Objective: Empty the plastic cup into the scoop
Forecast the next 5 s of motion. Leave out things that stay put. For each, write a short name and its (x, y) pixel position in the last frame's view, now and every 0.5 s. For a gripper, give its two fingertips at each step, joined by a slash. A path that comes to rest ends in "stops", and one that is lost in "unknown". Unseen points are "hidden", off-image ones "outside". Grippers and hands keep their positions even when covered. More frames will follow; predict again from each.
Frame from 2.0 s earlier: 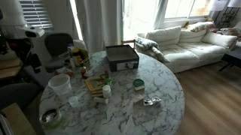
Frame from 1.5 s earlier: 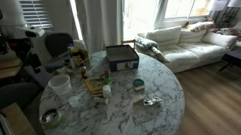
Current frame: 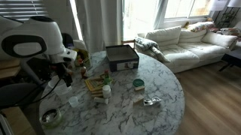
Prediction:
large clear plastic cup: (61, 85) (61, 85) (60, 86) (52, 82) (48, 84) (50, 88) (52, 88) (55, 89) (57, 90) (61, 93) (65, 97)
gripper: (69, 86)/(61, 79) (68, 90)/(63, 86) (64, 88)/(63, 87) (52, 82)/(52, 81) (54, 77)/(54, 77) (55, 80)/(55, 80) (58, 78)/(57, 79) (59, 78)/(59, 78) (61, 79)/(61, 79) (62, 83)/(62, 83) (62, 87)/(62, 87)

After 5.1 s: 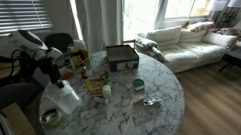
large clear plastic cup: (66, 97) (67, 99) (70, 100) (72, 99) (73, 98) (73, 97) (73, 96) (72, 95) stops
gripper: (63, 87)/(63, 87) (63, 87)/(63, 87) (66, 90)/(66, 90) (69, 90)/(69, 90) (68, 88)/(68, 88) (69, 88)/(69, 88) (69, 87)/(69, 88) (68, 85)/(68, 86) (66, 85)/(67, 85) (65, 86)/(66, 86) (65, 87)/(66, 87)

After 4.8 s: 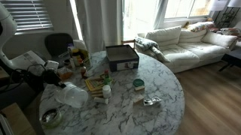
large clear plastic cup: (71, 95) (72, 94) (73, 93) (73, 92) (73, 92) (73, 91) (75, 90) (76, 90) (75, 88) (70, 84) (61, 84)
gripper: (65, 86)/(66, 87) (66, 86)/(66, 87) (67, 85)/(67, 85) (67, 85)/(67, 85) (66, 84)/(67, 85) (66, 83)/(67, 84) (68, 81)/(69, 82) (72, 80)/(72, 80) (73, 78)/(73, 78) (69, 76)/(69, 77) (62, 79)/(62, 79)

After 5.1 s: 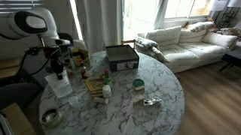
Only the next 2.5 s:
large clear plastic cup: (60, 84) (58, 84) (56, 83) stops
gripper: (61, 79)/(61, 79) (54, 78)/(53, 78) (57, 83)/(56, 82) (61, 76)/(55, 73) (55, 73)/(45, 68) (51, 65)/(39, 61)

